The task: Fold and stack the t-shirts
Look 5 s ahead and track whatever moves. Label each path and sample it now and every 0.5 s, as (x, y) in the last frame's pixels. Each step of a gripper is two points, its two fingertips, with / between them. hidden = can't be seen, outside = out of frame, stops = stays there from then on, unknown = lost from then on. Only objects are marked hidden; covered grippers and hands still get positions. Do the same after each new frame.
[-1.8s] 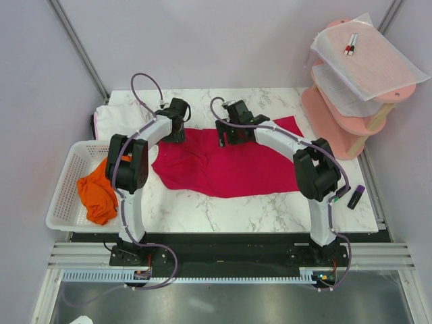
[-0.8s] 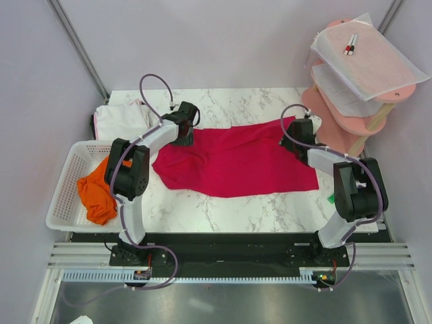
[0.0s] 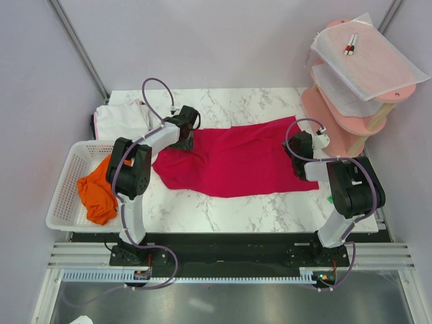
robot's right gripper: (287, 139)/(292, 146) (288, 136)/(293, 143) (288, 131)/(292, 138) (289, 133)/(289, 133) (290, 128)/(291, 130) (289, 129)/(294, 136) (289, 130)/(289, 130) (290, 130)/(290, 130) (293, 126)/(293, 126) (292, 127)/(298, 133) (292, 119)/(301, 126)

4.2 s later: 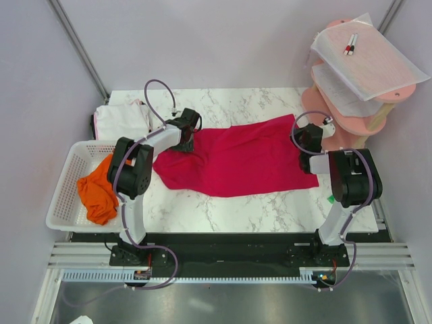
robot's right gripper: (293, 129)/(293, 129) (295, 122)/(304, 130) (293, 124)/(301, 131) (297, 125)/(297, 125) (296, 125)/(296, 125) (293, 124)/(302, 132) (295, 125)/(295, 125) (294, 126)/(294, 126) (301, 133)/(301, 133) (298, 128)/(310, 139) (287, 118)/(303, 127)

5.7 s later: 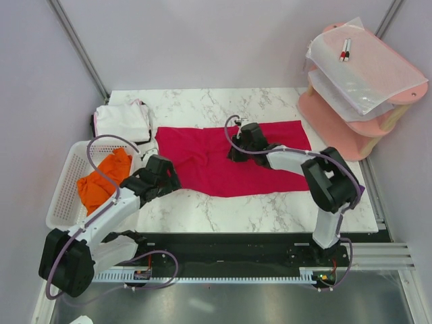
red t-shirt: (236, 159) (236, 157) (238, 154) (240, 151) (241, 149) (238, 154) (230, 159) stops
robot's left gripper: (161, 190)/(178, 184) (169, 193)/(184, 187) (182, 172)/(182, 172) (187, 148)/(187, 148) (185, 132)/(185, 132) (171, 157)/(171, 157) (159, 190)/(177, 185) (166, 204)/(183, 199) (179, 200)/(179, 200) (187, 190)/(187, 190) (165, 208)/(184, 198)
robot's right gripper: (228, 156)/(228, 156) (210, 157)/(210, 157) (209, 154)/(209, 154) (210, 153)/(210, 153) (212, 152)/(212, 152) (212, 152)/(212, 152) (211, 152)/(211, 152) stops

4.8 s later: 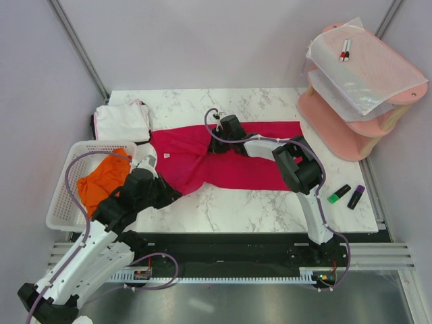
red t-shirt: (229, 158) (228, 159) (229, 162) (229, 164) (229, 164) (229, 165) (229, 165) (230, 164) (230, 163) (227, 165) (224, 167)
robot's left gripper: (180, 194)/(181, 194) (162, 209)/(181, 200) (164, 205)/(183, 196) (165, 191)/(182, 184) (172, 183)/(172, 183) (170, 182)/(170, 182) (171, 181)/(171, 181) (170, 175)/(170, 175) (166, 170)/(166, 170) (163, 170)/(163, 170) (153, 170)/(166, 165)
robot's right gripper: (208, 151)/(208, 151) (208, 151)/(208, 151) (211, 156)/(212, 156) (212, 178)/(225, 175) (210, 193)/(215, 191) (198, 211)/(204, 208) (197, 209)/(198, 208) (195, 209)/(195, 209) (183, 217)/(183, 217) (171, 226)/(171, 226) (178, 232)/(186, 219)

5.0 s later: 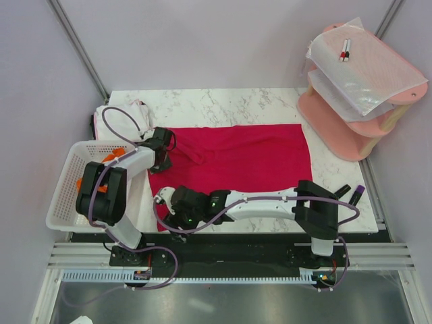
red t-shirt: (224, 167) (224, 167) (224, 167) (223, 163) (220, 153) stops
robot's left gripper: (155, 171)/(164, 167) (149, 168)/(166, 159) (170, 158)/(170, 158) (179, 147)/(179, 147) (179, 135)/(179, 135) (173, 137)/(174, 137) (160, 186)/(176, 177) (159, 200)/(177, 188) (157, 208)/(174, 198) (173, 209)/(173, 209) (173, 206)/(173, 206)
robot's right gripper: (174, 238)/(181, 224) (223, 180)/(236, 174) (267, 148)/(267, 148) (264, 145)/(264, 145) (259, 128)/(259, 128) (270, 129)/(275, 130) (292, 165)/(306, 173) (306, 166)/(315, 176) (303, 159)/(303, 159) (299, 157)/(299, 157) (299, 168)/(299, 168)

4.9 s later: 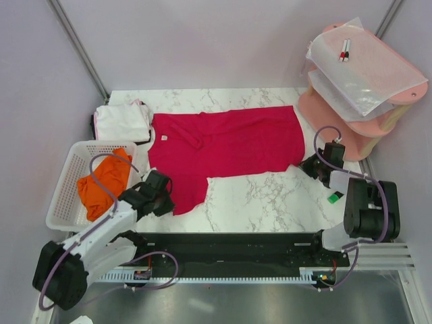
red t-shirt: (219, 151) (222, 151) (225, 146) (225, 140) (225, 137) stops
robot's left gripper: (173, 208)/(173, 208) (168, 195)/(168, 195) (167, 158)/(167, 158) (162, 138)/(162, 138) (162, 121)/(162, 121) (161, 113)/(161, 113) (160, 111)/(172, 103) (163, 123)/(180, 113) (177, 142)/(188, 135) (185, 138)/(185, 138) (182, 134)/(187, 130)
robot's right gripper: (298, 164)/(298, 164) (306, 166)/(306, 166) (304, 151)/(304, 151) (299, 137)/(299, 137) (297, 127)/(297, 127) (298, 124)/(298, 124) (296, 118)/(303, 126) (291, 120)/(304, 133) (287, 121)/(300, 133) (285, 122)/(298, 133) (283, 123)/(296, 135)

